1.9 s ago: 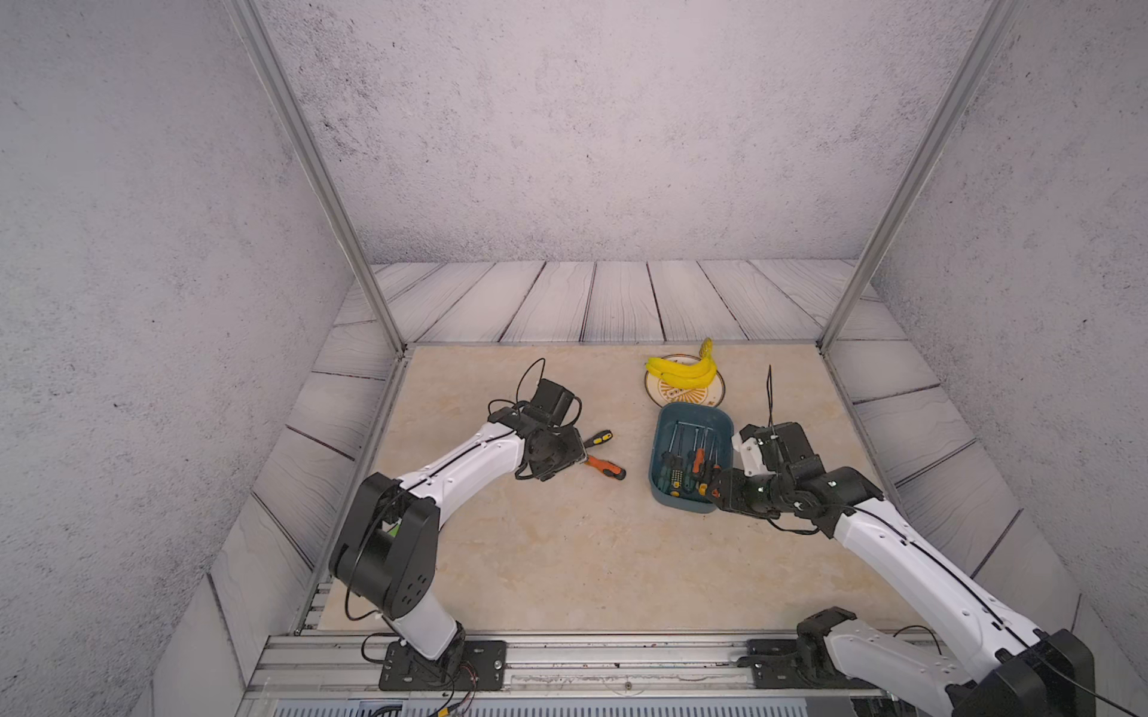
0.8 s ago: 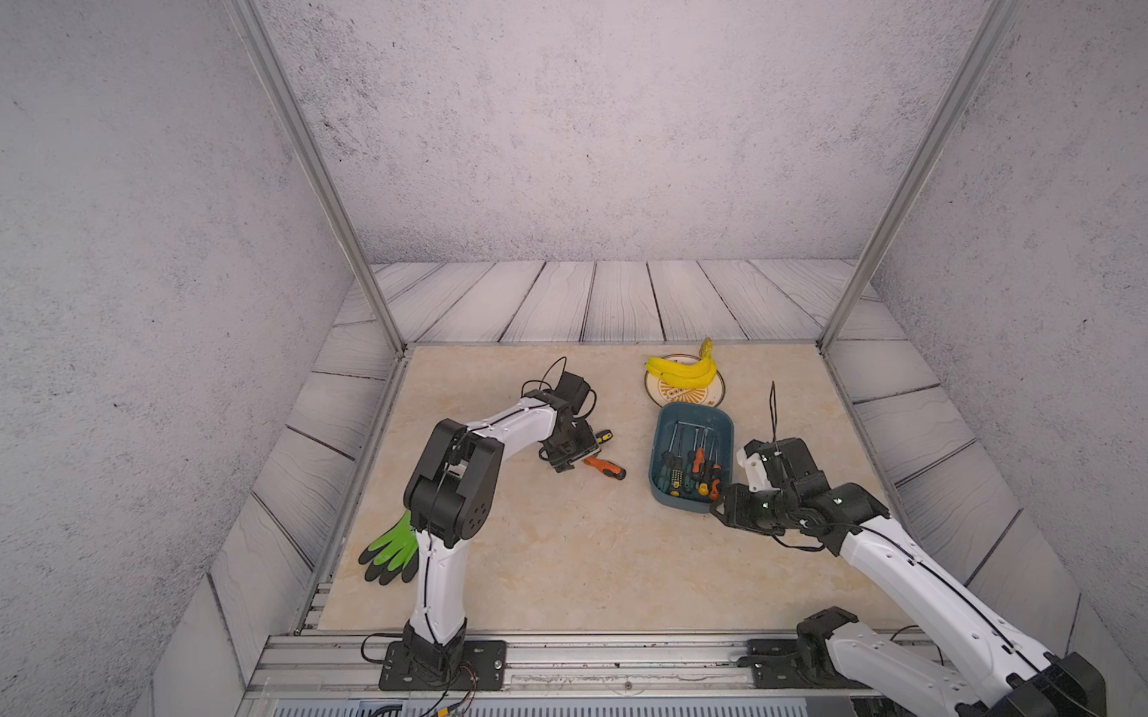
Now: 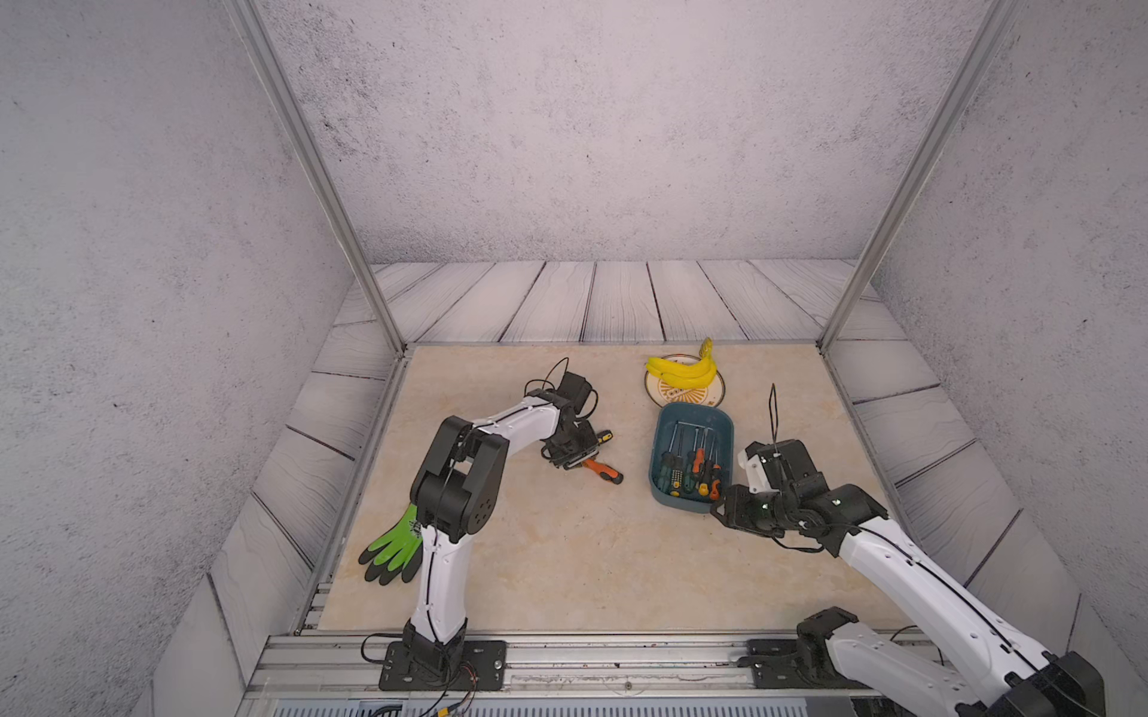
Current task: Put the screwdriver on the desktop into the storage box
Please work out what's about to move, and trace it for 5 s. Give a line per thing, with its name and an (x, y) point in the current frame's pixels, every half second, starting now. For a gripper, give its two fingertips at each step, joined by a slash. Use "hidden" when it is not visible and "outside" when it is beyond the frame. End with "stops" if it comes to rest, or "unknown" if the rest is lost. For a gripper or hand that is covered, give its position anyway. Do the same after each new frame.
orange-handled screwdriver: (594, 464) (593, 465) (589, 471) (583, 470) (578, 462) (584, 464) (603, 465) (616, 469) (617, 470) (617, 467) (628, 459)
robot's left gripper: (581, 464)/(594, 458) (581, 465)/(594, 458) (582, 467)/(590, 462) (574, 467)/(582, 463) (568, 454)/(577, 449) (573, 452)/(582, 448) (595, 452)/(603, 448) (608, 454)/(617, 450) (608, 454)/(617, 451) (607, 452)/(616, 448) (599, 451)/(619, 445)
robot's right gripper: (711, 510)/(729, 516) (712, 509)/(730, 514) (711, 508)/(729, 514) (709, 509)/(727, 514) (691, 490)/(710, 493) (646, 488)/(664, 485) (618, 483)/(635, 479) (613, 482)/(628, 478) stops

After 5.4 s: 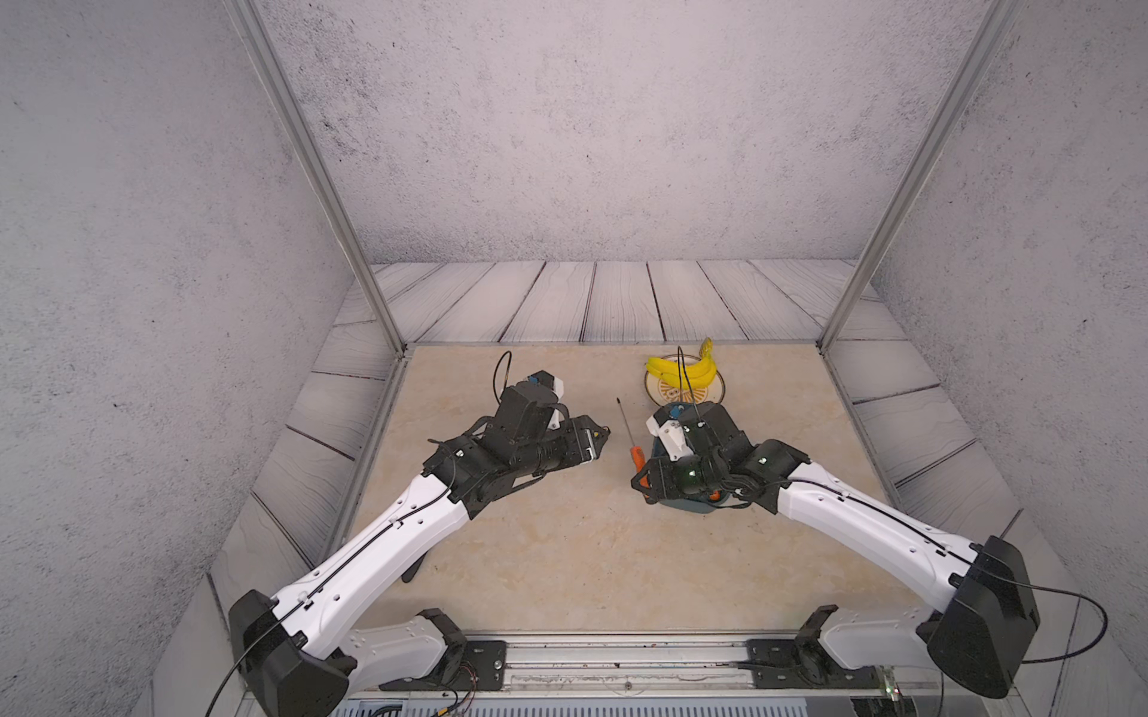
orange-handled screwdriver: (637, 454) (678, 442) (679, 452) stops
robot's left gripper: (577, 443)/(605, 435) (555, 469)/(584, 461) (543, 484)/(572, 475) (540, 488)/(569, 478) (538, 489)/(567, 479) (540, 487)/(568, 476) (545, 487)/(571, 475) (564, 459)/(587, 448) (570, 435)/(586, 430) (576, 429)/(596, 427) (575, 442)/(593, 441)
robot's right gripper: (633, 483)/(645, 482) (672, 465)/(685, 468) (672, 465)/(685, 469) (673, 467)/(687, 472) (669, 461)/(688, 468) (673, 445)/(693, 453) (690, 465)/(709, 471) (700, 488)/(720, 494) (702, 493)/(722, 497) stops

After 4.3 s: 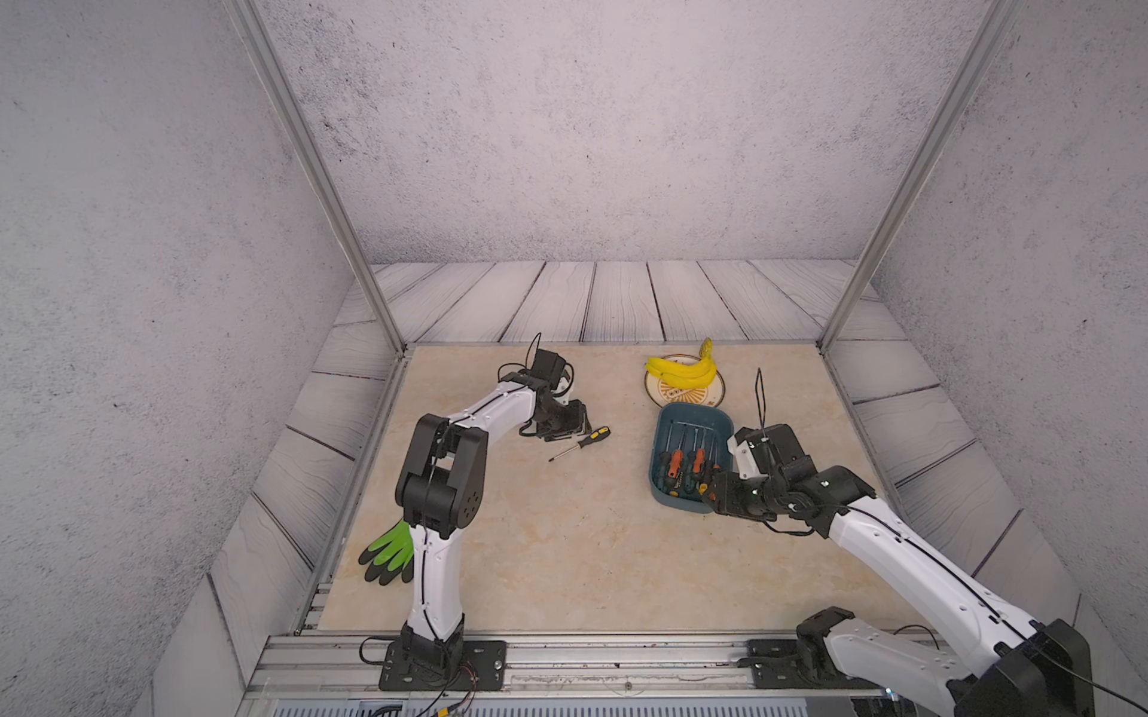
black and yellow screwdriver: (585, 443) (585, 443) (585, 443) (585, 445) (587, 443) (594, 441) (598, 461) (607, 490) (613, 505) stops
robot's left gripper: (572, 435)/(592, 431) (576, 436)/(594, 435) (577, 445)/(594, 447) (582, 448)/(589, 450) (582, 447)/(589, 449) (591, 442)/(598, 444) (593, 468)/(600, 469) (601, 498)/(608, 500) (607, 513)/(613, 516) stops
robot's right gripper: (704, 497)/(724, 501) (704, 498)/(724, 503) (703, 499)/(723, 504) (703, 502)/(724, 506) (705, 499)/(726, 503) (700, 478)/(723, 476) (667, 493)/(697, 456) (654, 508)/(666, 462) (639, 513)/(639, 474) (633, 509)/(630, 482) (631, 510)/(628, 494)

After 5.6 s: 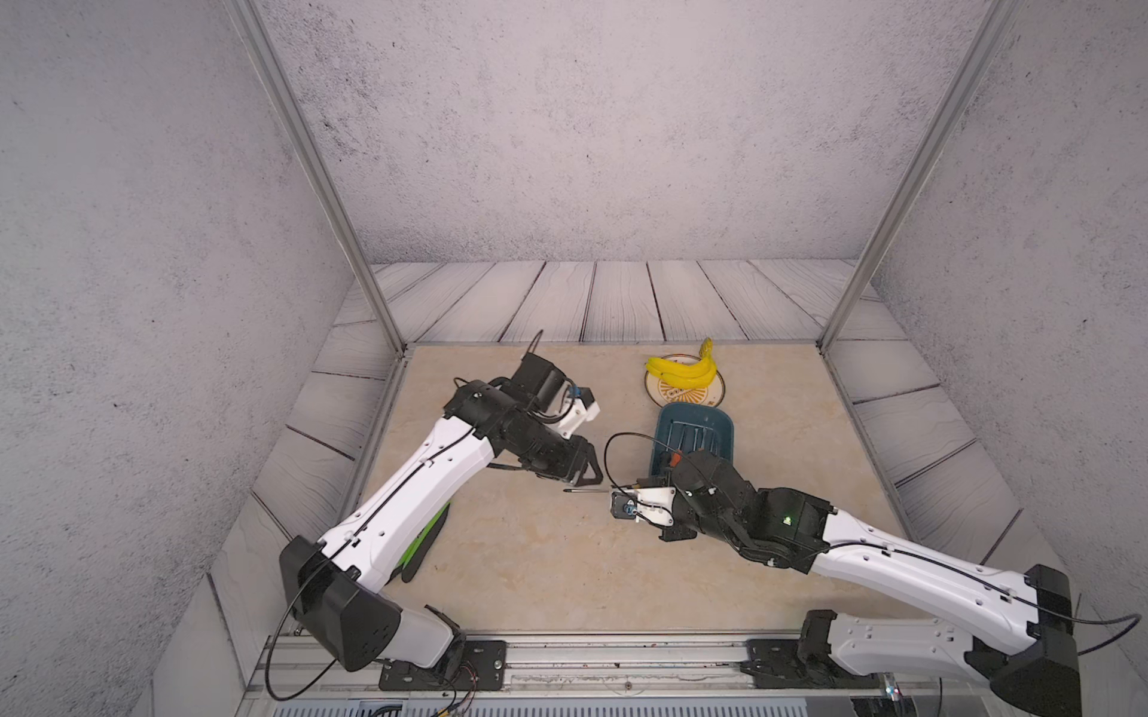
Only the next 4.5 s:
black and yellow screwdriver: (619, 493) (662, 461) (705, 450) (714, 457) (714, 459) (716, 465) stops
robot's left gripper: (582, 476)/(600, 480) (508, 434)/(532, 431) (527, 463)/(549, 458) (537, 469)/(558, 464) (538, 476)/(559, 470) (536, 477)/(559, 470) (515, 470)/(559, 458) (468, 438)/(517, 428) (403, 456)/(449, 439) (412, 453)/(457, 441)
robot's right gripper: (638, 499)/(639, 483) (678, 469)/(689, 460) (704, 467)/(716, 466) (707, 467)/(719, 471) (707, 468)/(719, 472) (689, 457)/(732, 473) (695, 434)/(739, 447) (725, 402)/(774, 410) (767, 411)/(818, 421) (769, 441)/(817, 450)

